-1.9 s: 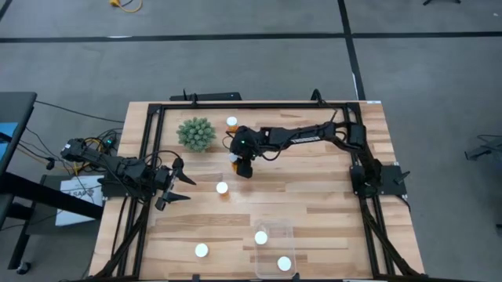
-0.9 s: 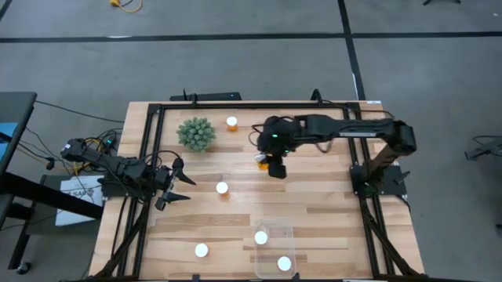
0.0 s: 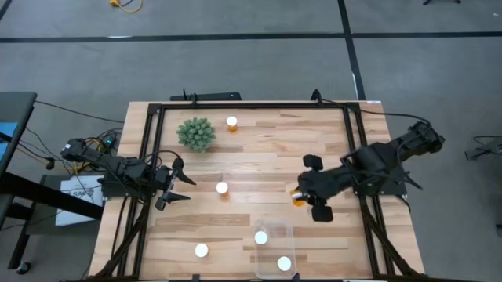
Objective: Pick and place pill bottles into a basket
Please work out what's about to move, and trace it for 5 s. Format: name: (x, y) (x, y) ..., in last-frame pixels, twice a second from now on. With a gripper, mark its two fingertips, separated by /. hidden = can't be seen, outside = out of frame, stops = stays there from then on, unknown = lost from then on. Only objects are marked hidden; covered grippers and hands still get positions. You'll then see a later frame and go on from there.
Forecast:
orange pill bottle with white cap: (298, 197) (292, 216) (286, 229) (279, 232) (276, 226) (274, 222) (274, 223) (273, 223) (274, 224) (275, 224) hidden
clear plastic basket: (275, 249) (275, 249) (275, 249) (275, 249) (275, 248) (276, 244) (277, 240) stops
orange pill bottle with white cap: (284, 263) (284, 263) (284, 263) (284, 263) (284, 262) (284, 258) (287, 253) (289, 250) stops
robot's right gripper: (297, 199)/(296, 192) (292, 223)/(291, 216) (286, 228)/(286, 221) (277, 233)/(277, 227) (273, 226)/(274, 220) (273, 223)/(273, 217) (272, 227)/(272, 221) (271, 224)/(271, 218) (271, 226)/(271, 217) stops

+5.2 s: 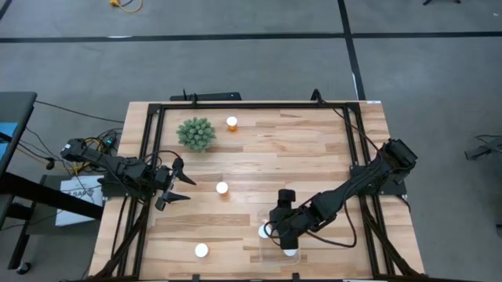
robot's right gripper: (273, 228)/(272, 213) (280, 234)/(279, 223) (279, 236)/(278, 231) (276, 232)/(275, 227) (274, 230)/(274, 225) (273, 229)/(272, 224) (249, 217)/(249, 211) (228, 180)/(229, 176) (226, 169)/(228, 165) (223, 162)/(224, 159) (219, 161)/(221, 157)

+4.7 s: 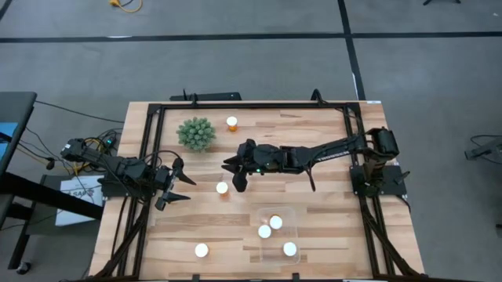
robot's right gripper: (222, 166)/(224, 162) (218, 162)/(220, 158) (217, 159)/(219, 155) (229, 137)/(232, 135) (240, 137)/(243, 134) (237, 141)/(244, 131) (237, 143)/(245, 129) (231, 132)/(239, 119) (230, 126)/(240, 115) stops

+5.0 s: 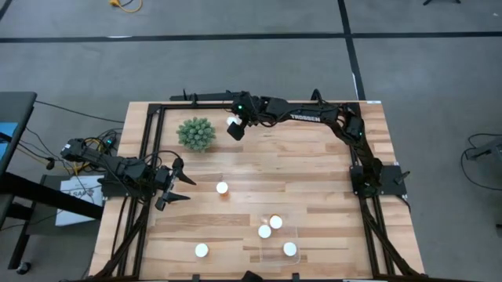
robot's right gripper: (231, 126)/(241, 114) (220, 130)/(227, 116) (239, 139)/(243, 125) (272, 163)/(273, 148) (299, 167)/(297, 152) (317, 163)/(314, 148) (327, 163)/(322, 148) (326, 167)/(320, 153) (320, 176)/(315, 162) (318, 182)/(313, 167) (318, 181)/(312, 166)

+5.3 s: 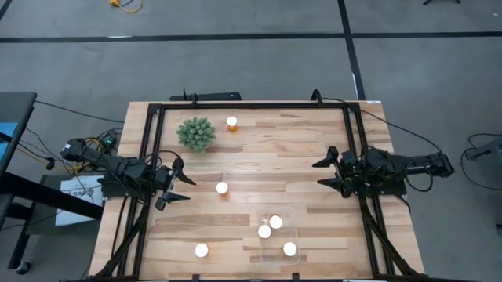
robot's left gripper: (195, 185)/(189, 198) (195, 185)/(189, 198) (195, 184)/(190, 197) (194, 188)/(188, 199) (196, 178)/(192, 190) (200, 151)/(205, 162) (222, 139)/(231, 146) (232, 139)/(241, 146) (226, 131)/(239, 136) stops

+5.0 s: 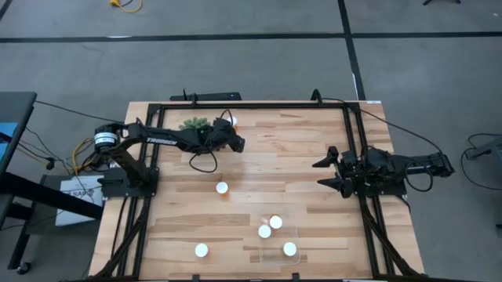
orange pill bottle with white cap: (232, 124) (232, 124) (232, 124) (232, 124) hidden hidden hidden hidden hidden hidden (242, 126)
robot's left gripper: (228, 133)/(240, 136) (229, 133)/(242, 137) (226, 127)/(240, 132) (227, 127)/(241, 132) (227, 124)/(241, 129) (228, 121)/(242, 126) (230, 129)/(242, 134) (232, 124)/(243, 128) (235, 125)/(242, 128) (239, 126)/(245, 129) (237, 123)/(248, 128)

